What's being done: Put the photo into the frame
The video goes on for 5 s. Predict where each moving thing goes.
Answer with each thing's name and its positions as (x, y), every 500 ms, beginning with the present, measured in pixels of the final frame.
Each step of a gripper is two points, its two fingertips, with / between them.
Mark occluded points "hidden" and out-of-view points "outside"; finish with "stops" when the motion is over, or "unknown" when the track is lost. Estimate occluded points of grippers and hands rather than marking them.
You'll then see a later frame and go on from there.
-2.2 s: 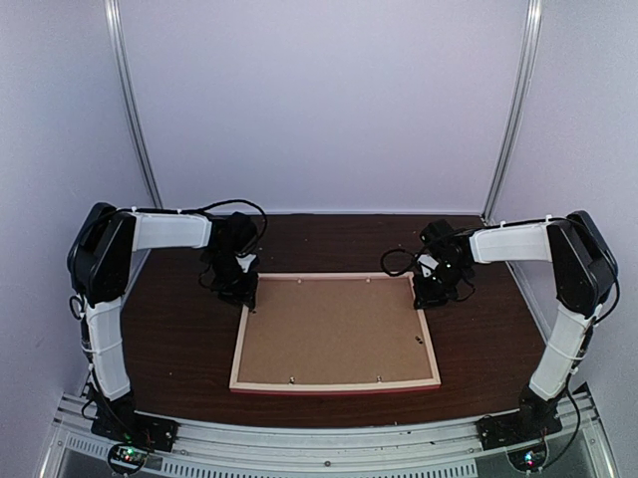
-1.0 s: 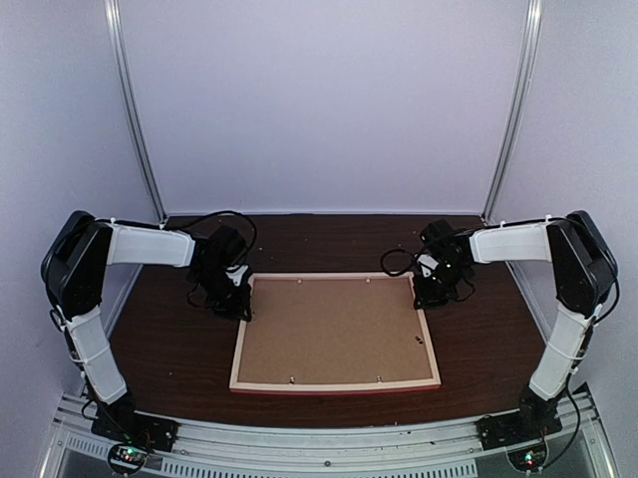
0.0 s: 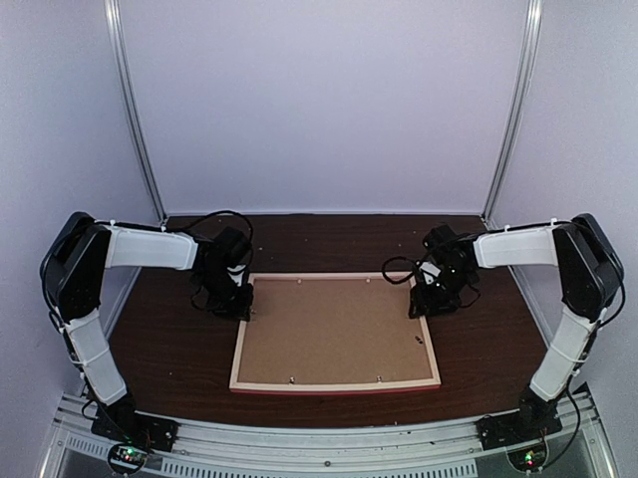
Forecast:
pink picture frame: (334, 332) (334, 332) (334, 332) (334, 332) (334, 332) (334, 332) (334, 332) (334, 331) (334, 328) (332, 322) (330, 315)
robot's left gripper: (243, 320)/(249, 320) (243, 320)/(248, 319) (243, 320)/(249, 319) (243, 320)/(249, 319) (243, 320)/(249, 320) (242, 319)/(249, 319) (239, 319)/(249, 319) (238, 317)/(250, 317) (232, 299)/(252, 300) (261, 290)/(287, 299) (286, 298)/(314, 318)
robot's right gripper: (410, 316)/(429, 314) (412, 335)/(431, 333) (412, 337)/(429, 335) (417, 339)/(428, 337) (418, 339)/(429, 337) (419, 339)/(431, 337) (423, 348)/(438, 347) (424, 350)/(432, 350) (426, 340)/(431, 340) (421, 322)/(427, 321) (422, 315)/(427, 315)

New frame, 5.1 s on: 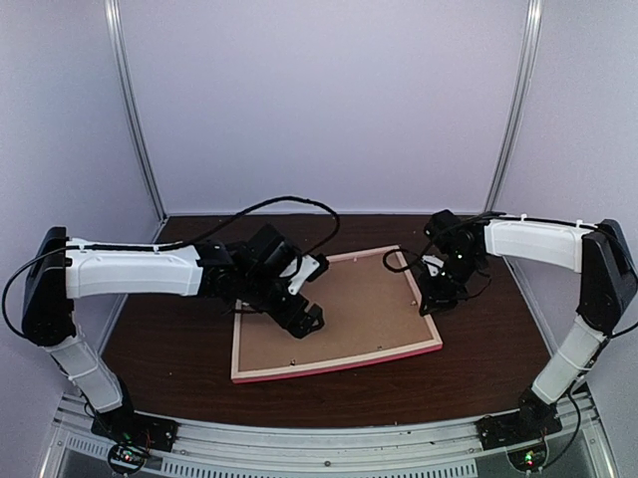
pink picture frame: (330, 314) (324, 312) (318, 309) (310, 315) (307, 318) (307, 318) (304, 320) (297, 321) (295, 321) (295, 317) (294, 310)
robot's left gripper: (295, 302)/(322, 326) (336, 319)/(353, 359) (342, 322)/(351, 365) (337, 316)/(343, 355) (317, 317)/(330, 357) (308, 323)/(322, 362) (315, 331)/(323, 374) (322, 339)/(324, 383) (326, 332)/(326, 369) (328, 337)/(328, 357) (326, 331)/(326, 340)
robot's right gripper: (422, 313)/(427, 313) (418, 307)/(424, 307) (411, 302)/(416, 303) (406, 296)/(407, 296) (399, 327)/(416, 325) (393, 338)/(405, 336) (397, 335)/(402, 334) (391, 322)/(396, 322) (391, 322)/(396, 321) (392, 319)/(397, 318) (392, 312)/(397, 312)

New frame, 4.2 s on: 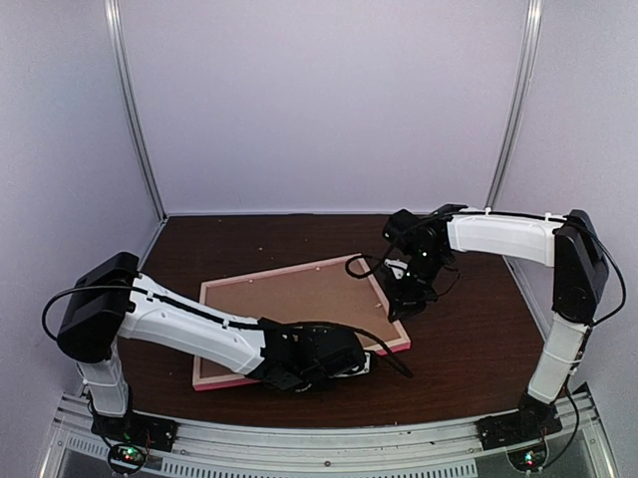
pink picture frame: (295, 321) (294, 314) (294, 308) (295, 297) (300, 278) (296, 226) (265, 235) (271, 259) (292, 279) (312, 285) (313, 287)
robot's left gripper: (327, 333)/(327, 365) (327, 336)/(328, 354) (326, 330)/(326, 339) (327, 317)/(328, 326) (341, 288)/(341, 298) (319, 192)/(324, 201) (282, 187)/(288, 192) (273, 195)/(279, 197) (300, 210)/(304, 209) (315, 214)/(318, 213) (314, 216)/(317, 214)
robot's right gripper: (391, 321)/(396, 320) (392, 318)/(397, 318) (389, 312)/(399, 312) (389, 283)/(411, 285) (431, 210)/(451, 219) (448, 200)/(469, 210) (442, 202)/(464, 212) (422, 212)/(442, 221) (410, 218)/(432, 224) (398, 227)/(417, 224) (392, 230)/(396, 230)

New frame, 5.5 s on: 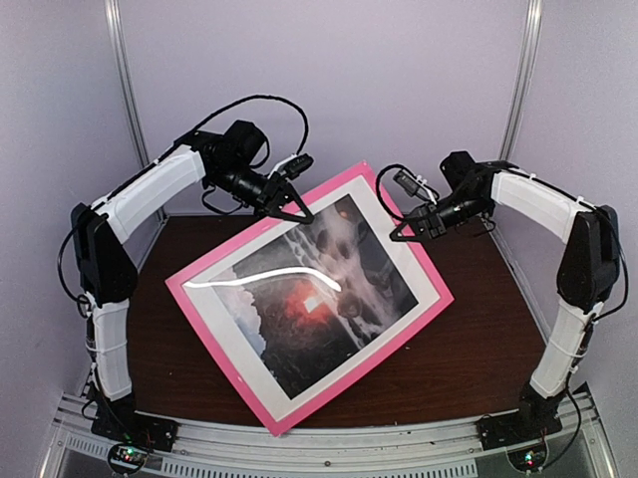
pink picture frame: (310, 297) (310, 298) (322, 303) (340, 308) (339, 299) (339, 304) (339, 309) (339, 310) (336, 310) (320, 312) (318, 312)
robot's left gripper: (310, 223)/(312, 220) (305, 229)/(309, 225) (287, 227)/(299, 220) (228, 211)/(256, 207) (216, 257)/(245, 252) (214, 272)/(243, 267) (213, 287)/(242, 282) (226, 304)/(257, 299) (240, 312)/(269, 306) (242, 268)/(272, 264) (198, 249)/(233, 249)
robot's right gripper: (392, 238)/(393, 237) (391, 246)/(392, 246) (395, 254)/(397, 255) (406, 263)/(411, 267) (406, 269)/(410, 274) (406, 283)/(412, 289) (413, 284)/(423, 292) (423, 296)/(442, 304) (408, 324)/(431, 326) (377, 357)/(403, 353) (387, 301)/(422, 291)

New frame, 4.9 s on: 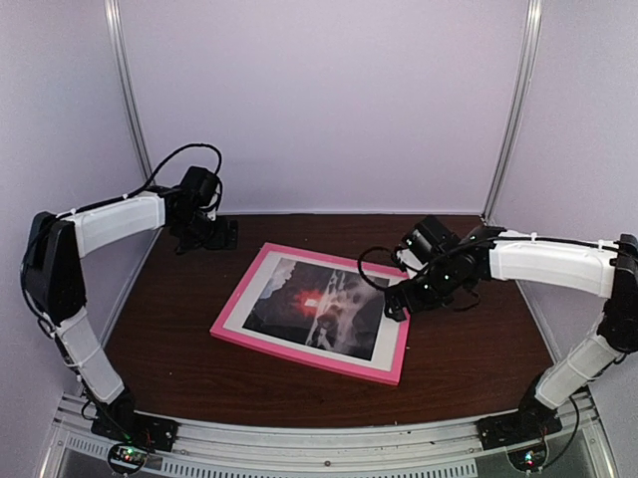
pink picture frame: (318, 312) (318, 312) (318, 312) (326, 313) (335, 315) stops
robot's left gripper: (203, 245)/(237, 245) (191, 310)/(227, 312) (208, 353)/(244, 351) (238, 340)/(272, 334) (254, 322)/(287, 314) (266, 298)/(296, 291) (227, 271)/(260, 271) (179, 233)/(217, 239) (167, 256)/(205, 265) stops
robot's right gripper: (386, 313)/(421, 302) (381, 269)/(413, 262) (377, 268)/(406, 263) (384, 279)/(411, 277) (400, 315)/(429, 314) (383, 352)/(413, 345) (402, 312)/(438, 304) (434, 257)/(474, 247) (467, 241)/(508, 237) (461, 242)/(501, 239) (460, 242)/(500, 238)

